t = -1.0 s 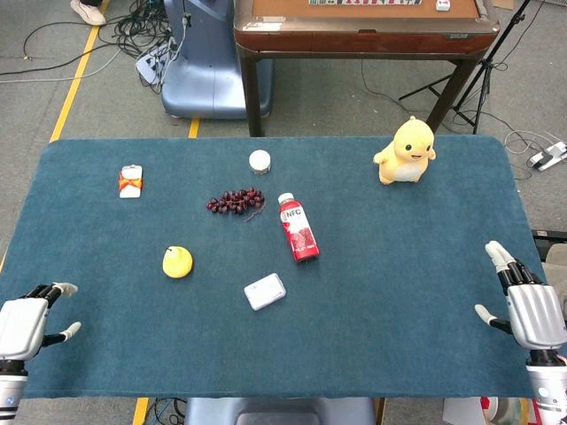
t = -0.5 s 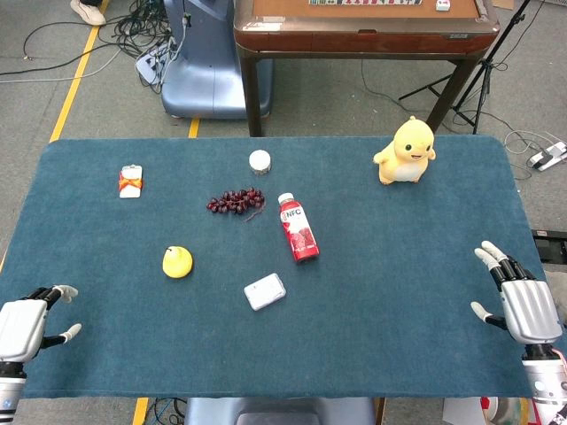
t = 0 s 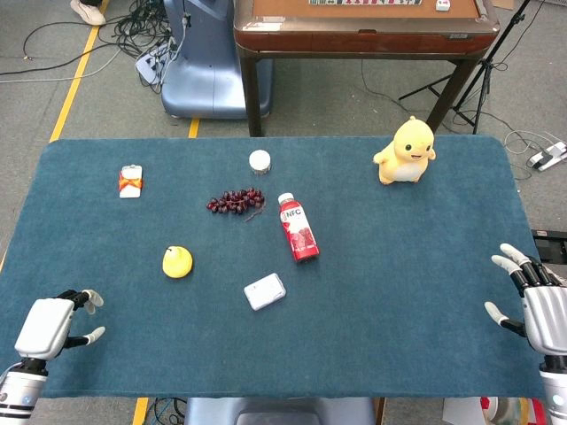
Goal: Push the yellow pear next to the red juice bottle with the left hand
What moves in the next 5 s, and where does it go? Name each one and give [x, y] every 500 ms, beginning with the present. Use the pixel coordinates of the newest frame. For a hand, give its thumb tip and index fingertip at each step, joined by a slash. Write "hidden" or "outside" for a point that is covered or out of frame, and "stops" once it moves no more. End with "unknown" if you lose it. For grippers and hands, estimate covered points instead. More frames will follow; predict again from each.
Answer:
yellow pear: [177, 262] [177, 262] [177, 262] [177, 262] [177, 262] [177, 262] [179, 261] [189, 257] [197, 254] [202, 255] [202, 255]
left robot hand: [104, 329]/[102, 303] [130, 314]/[135, 291] [138, 302]/[147, 272] [146, 298]/[157, 267] [149, 298]/[161, 270] [146, 295]/[156, 265] [155, 297]/[165, 267] [171, 297]/[181, 266] [183, 297]/[194, 266] [184, 299]/[196, 269] [173, 294]/[182, 265]
right robot hand: [486, 304]/[493, 258] [493, 305]/[499, 264] [488, 306]/[493, 265] stops

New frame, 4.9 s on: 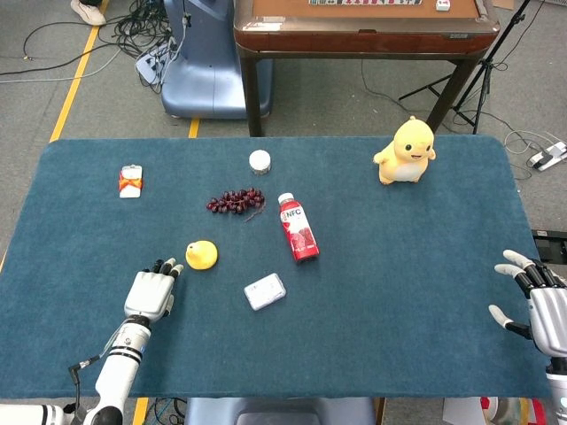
yellow pear: [202, 255] [202, 255] [213, 251] [223, 246] [223, 247] [230, 245] [238, 243] [241, 242] [245, 241] stops
left robot hand: [172, 296]/[182, 267] [178, 290]/[185, 259] [195, 290]/[204, 259] [206, 290]/[214, 258] [196, 288]/[206, 254] [207, 283]/[216, 249] [221, 282]/[232, 249] [226, 284]/[237, 251] [216, 284]/[227, 250] [184, 283]/[196, 247] [116, 290]/[121, 250]
right robot hand: [490, 306]/[495, 267] [491, 307]/[496, 268] [494, 307]/[500, 267] [498, 307]/[504, 267] [501, 306]/[509, 267] [503, 307]/[511, 267] [503, 307]/[512, 267] [501, 307]/[510, 267] [501, 307]/[509, 267] stops

